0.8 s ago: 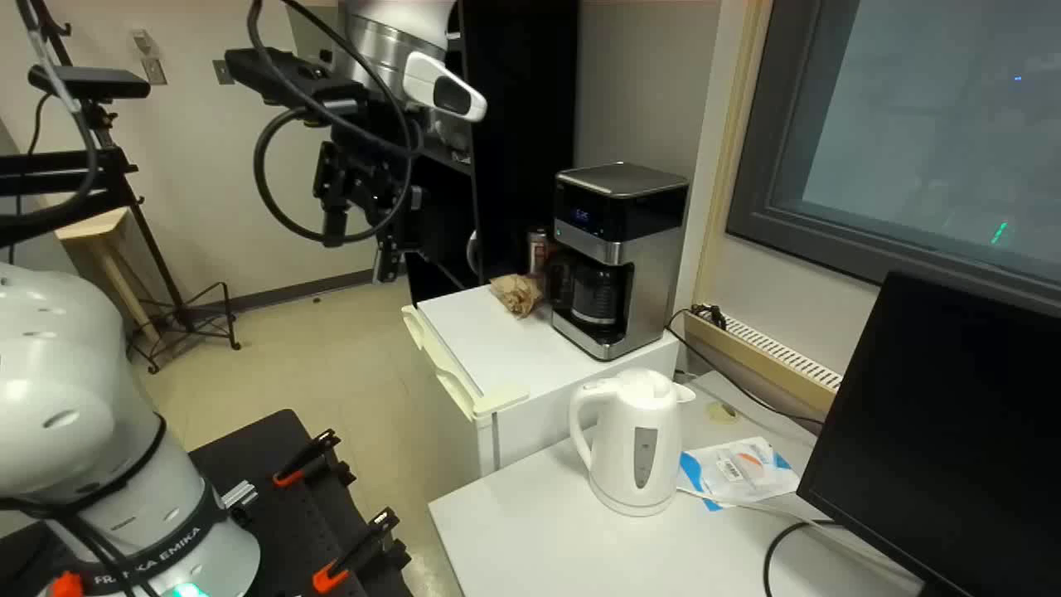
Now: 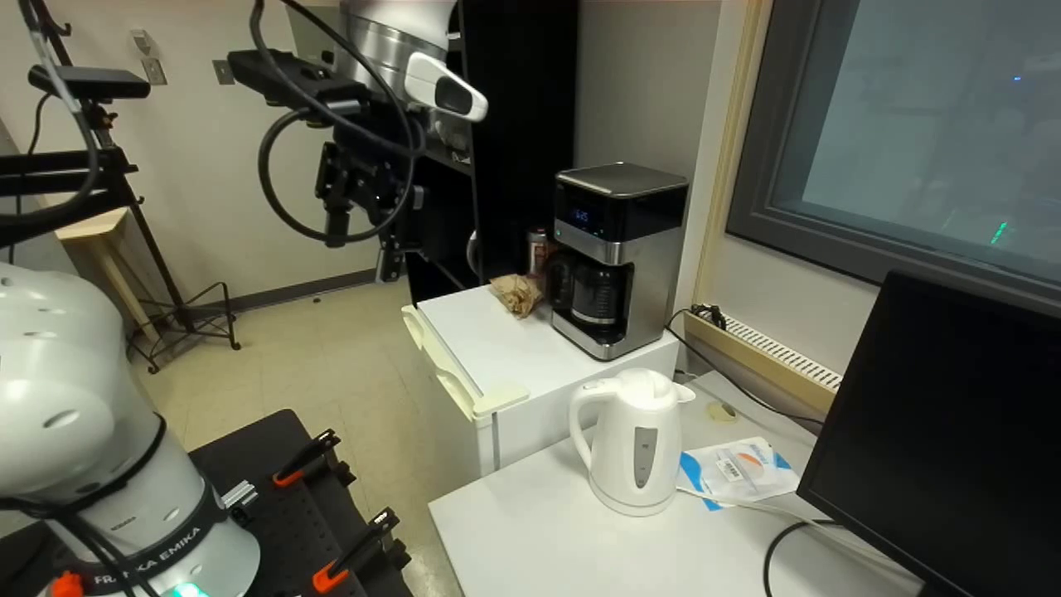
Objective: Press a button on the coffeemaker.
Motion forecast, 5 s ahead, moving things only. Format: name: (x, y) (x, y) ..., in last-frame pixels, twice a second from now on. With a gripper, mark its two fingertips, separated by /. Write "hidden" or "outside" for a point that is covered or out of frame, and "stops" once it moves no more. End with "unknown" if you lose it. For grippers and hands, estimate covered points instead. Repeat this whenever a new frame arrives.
gripper: (388, 285)/(342, 252) (441, 270)/(390, 251) (492, 256)/(439, 257) (524, 236)/(478, 255) (541, 232)/(519, 248) (553, 226)/(553, 227) (569, 229)/(567, 230) (582, 238)/(581, 239) (591, 238)/(590, 239) stops

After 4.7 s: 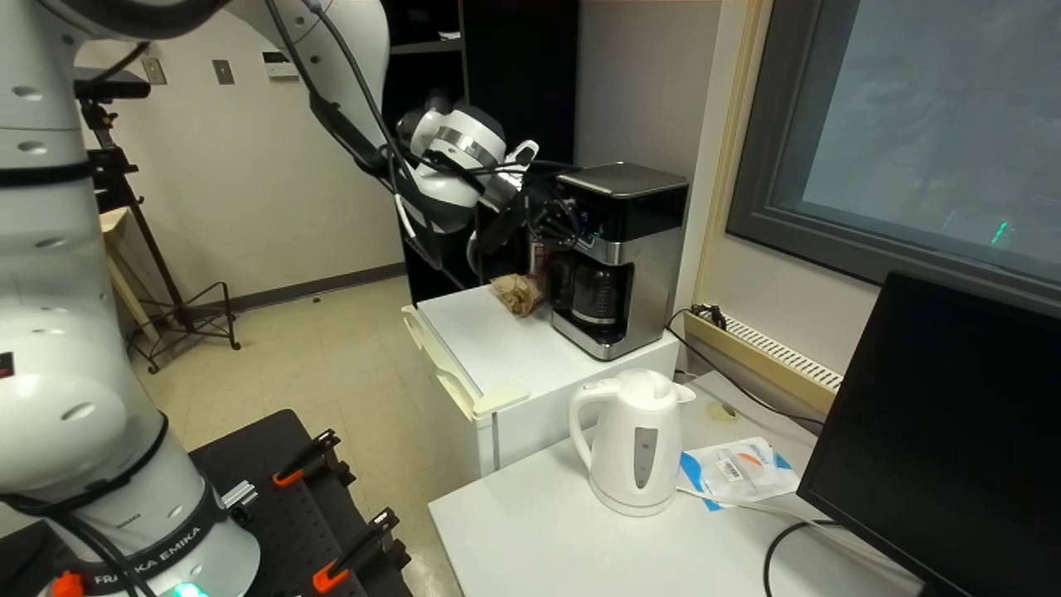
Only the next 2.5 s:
gripper: (591, 243)/(590, 244) (591, 245)/(590, 246) (592, 244)/(591, 245) (591, 244)/(590, 244) (572, 241)/(571, 242) (559, 241)/(558, 242)

